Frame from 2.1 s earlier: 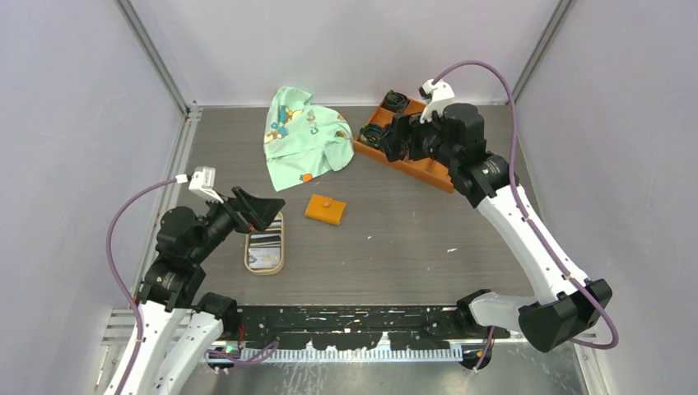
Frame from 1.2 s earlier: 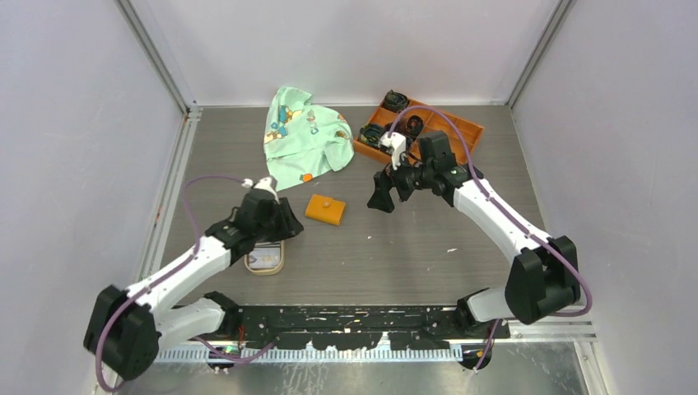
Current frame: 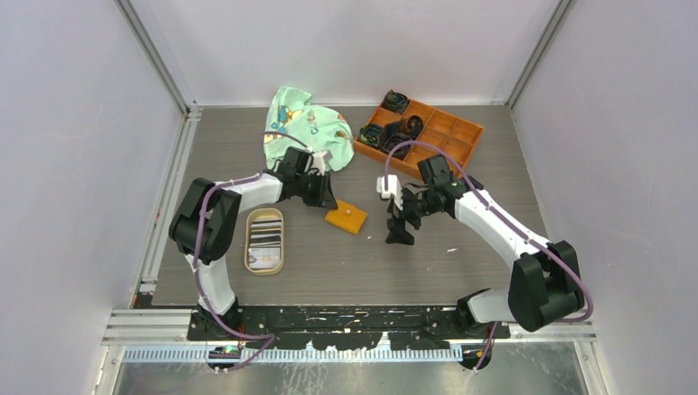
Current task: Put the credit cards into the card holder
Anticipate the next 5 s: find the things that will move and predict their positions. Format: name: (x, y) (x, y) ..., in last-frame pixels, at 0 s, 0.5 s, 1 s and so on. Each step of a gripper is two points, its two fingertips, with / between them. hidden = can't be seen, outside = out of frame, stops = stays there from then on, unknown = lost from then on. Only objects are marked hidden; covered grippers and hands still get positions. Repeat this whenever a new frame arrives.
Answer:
orange card holder: (346, 217) (385, 251) (385, 251) (385, 250) (386, 250) (386, 250) (386, 250) (386, 250) (387, 247) stops
robot's left gripper: (335, 207)/(338, 208) (376, 234)/(377, 234) (379, 234)/(380, 235) (380, 234)/(381, 235) (378, 232)/(379, 232) (379, 232)/(380, 232) (380, 232)/(381, 233) (378, 231)/(379, 231) (378, 226)/(380, 227) (361, 206)/(370, 209) (367, 232)/(380, 232)
robot's right gripper: (386, 240)/(387, 212) (392, 252)/(384, 233) (391, 253)/(385, 241) (390, 248)/(388, 243) (395, 241)/(395, 241) (393, 252)/(387, 239) (390, 247)/(387, 241) (392, 244)/(391, 243) (398, 241)/(398, 241) (396, 240)/(396, 240) (391, 238)/(390, 237)

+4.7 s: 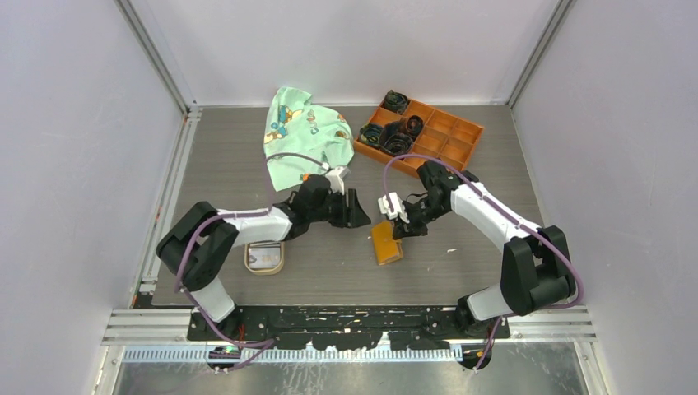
robot's left gripper: (360, 219)/(371, 220) (359, 237)/(374, 234) (360, 232)/(375, 227) (360, 231)/(380, 228) (357, 232)/(373, 232) (358, 234)/(360, 234) (350, 244)/(351, 244) stops
robot's right gripper: (393, 237)/(393, 237) (389, 239)/(389, 238) (389, 239)/(389, 238) (388, 240)/(388, 239) (388, 239)/(388, 239) (396, 240)/(395, 240) (409, 238)/(408, 230) (399, 235)/(399, 230) (389, 242)/(391, 236) (388, 236)/(401, 237) (389, 237)/(404, 240)

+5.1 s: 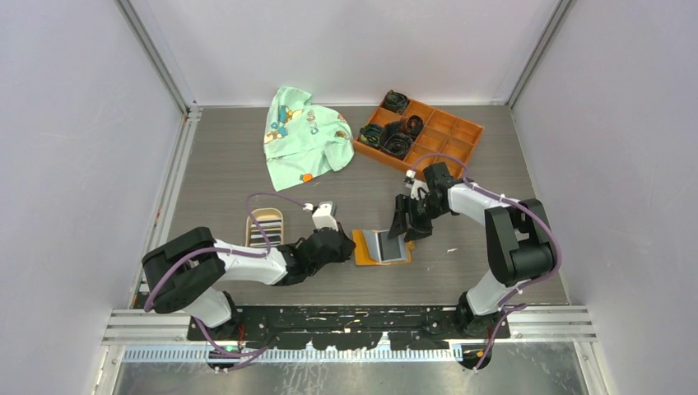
orange card holder: (383, 247) (378, 247) (378, 247) (378, 248) (379, 248) (381, 247) (382, 247) (382, 248) (382, 247) (402, 246) (412, 245)
robot's left gripper: (353, 243)/(354, 243) (351, 243)/(352, 243) (354, 244)/(355, 244) (350, 241)/(354, 242) (359, 247)/(366, 249) (371, 246)/(377, 249) (353, 244)/(368, 248) (358, 249)/(368, 252) (361, 248)/(372, 250) (386, 245)/(395, 247) (400, 240)/(411, 242)
robot's right gripper: (389, 237)/(404, 240) (385, 234)/(394, 238) (376, 228)/(383, 233) (376, 230)/(381, 234) (381, 236)/(385, 238) (392, 236)/(397, 236) (396, 242)/(402, 240) (398, 245)/(404, 243) (399, 245)/(405, 243) (400, 239)/(406, 238) (407, 230)/(415, 228)

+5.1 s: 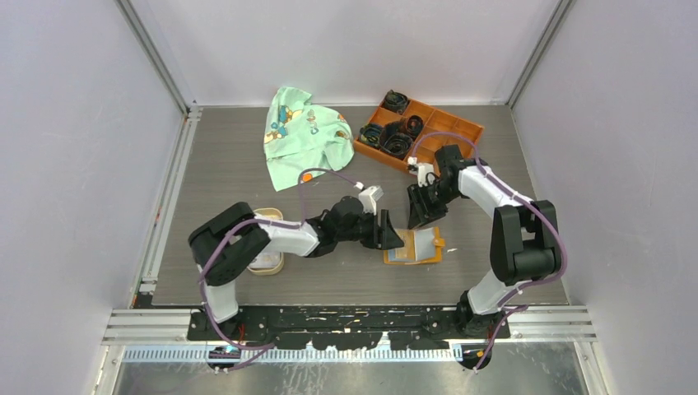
orange card holder: (413, 245) (413, 247) (410, 247) (409, 248) (413, 251) (422, 253) (427, 252) (431, 251) (422, 250) (390, 244) (382, 241)
robot's left gripper: (393, 241)/(403, 243) (378, 255)/(388, 257) (375, 255)/(387, 256) (382, 246)/(395, 247) (390, 248)/(399, 249) (405, 245)/(414, 245) (416, 241)/(425, 241) (419, 246)/(428, 248) (416, 241)/(419, 242) (383, 235)/(386, 236) (376, 228)/(383, 231)
robot's right gripper: (410, 227)/(418, 225) (427, 235)/(436, 231) (426, 245)/(432, 241) (425, 246)/(431, 243) (423, 248)/(429, 244) (421, 247)/(427, 244) (425, 244)/(431, 242) (427, 240)/(433, 238) (428, 239)/(435, 236) (425, 237)/(433, 234) (407, 228)/(413, 228)

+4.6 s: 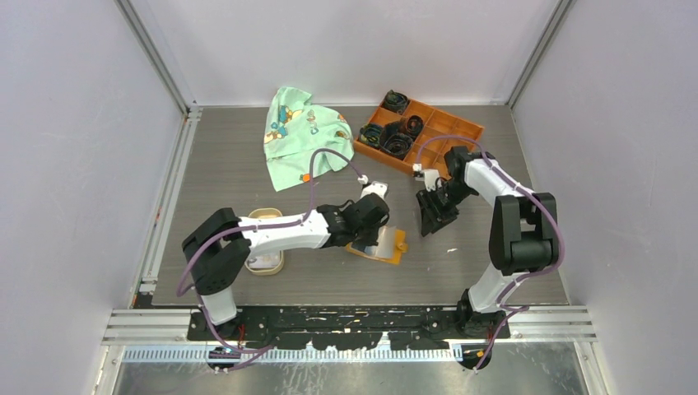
orange card holder: (376, 242) (384, 241) (392, 239) (397, 243) stops
robot's left gripper: (372, 234)/(375, 235) (378, 231)/(387, 234) (398, 234)/(411, 238) (399, 240)/(417, 244) (403, 237)/(421, 242) (395, 235)/(418, 253) stops
robot's right gripper: (423, 234)/(430, 232) (406, 229)/(411, 230) (411, 230)/(417, 230) (413, 216)/(420, 217) (414, 225)/(419, 225) (420, 218)/(426, 217) (421, 219)/(427, 217) (423, 218)/(430, 217) stops

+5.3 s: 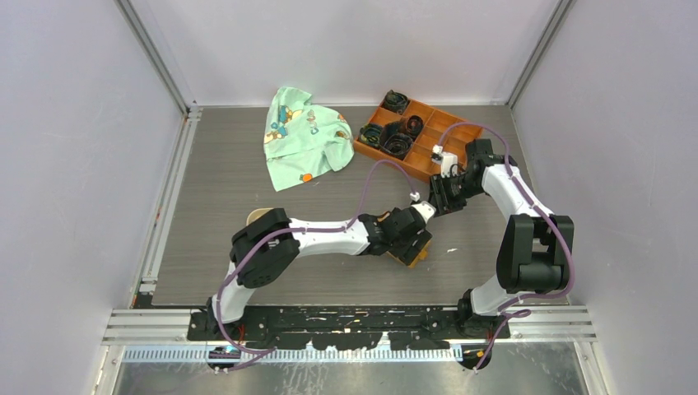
orange card holder: (400, 240) (399, 239) (400, 238) (400, 238) (400, 238) (399, 237) (394, 234) (388, 232) (378, 230) stops
robot's left gripper: (395, 239)/(414, 255) (394, 240)/(408, 251) (388, 233)/(402, 244) (388, 237)/(406, 252) (390, 237)/(409, 253) (391, 238)/(405, 250) (388, 235)/(402, 247) (381, 232)/(395, 243) (371, 232)/(385, 235) (371, 232)/(383, 231) (370, 233)/(381, 231)
robot's right gripper: (425, 216)/(432, 215) (425, 216)/(432, 215) (425, 216)/(432, 215) (424, 216)/(431, 215) (424, 216)/(431, 215) (424, 216)/(431, 215) (424, 216)/(431, 215) (423, 216)/(430, 215) (406, 220)/(412, 220) (384, 214)/(390, 217) (369, 222)/(376, 225)

